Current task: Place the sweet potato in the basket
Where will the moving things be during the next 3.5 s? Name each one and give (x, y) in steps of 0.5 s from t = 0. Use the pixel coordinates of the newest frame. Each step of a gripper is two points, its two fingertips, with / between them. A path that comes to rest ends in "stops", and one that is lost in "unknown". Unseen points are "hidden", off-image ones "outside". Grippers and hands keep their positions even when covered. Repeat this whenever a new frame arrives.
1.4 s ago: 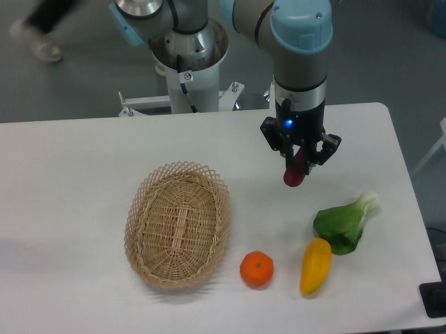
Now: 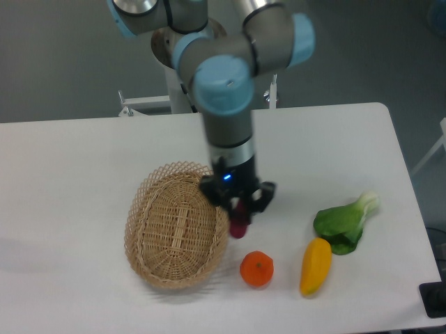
purple sweet potato: (240, 219) (192, 223) (183, 218) stops
gripper: (252, 221)/(234, 219) (200, 227)/(184, 224) (190, 225)/(175, 221) (194, 225)/(171, 220) (200, 227)/(164, 221) (237, 226)/(195, 224) (276, 187)/(234, 176) (299, 161)/(257, 145)

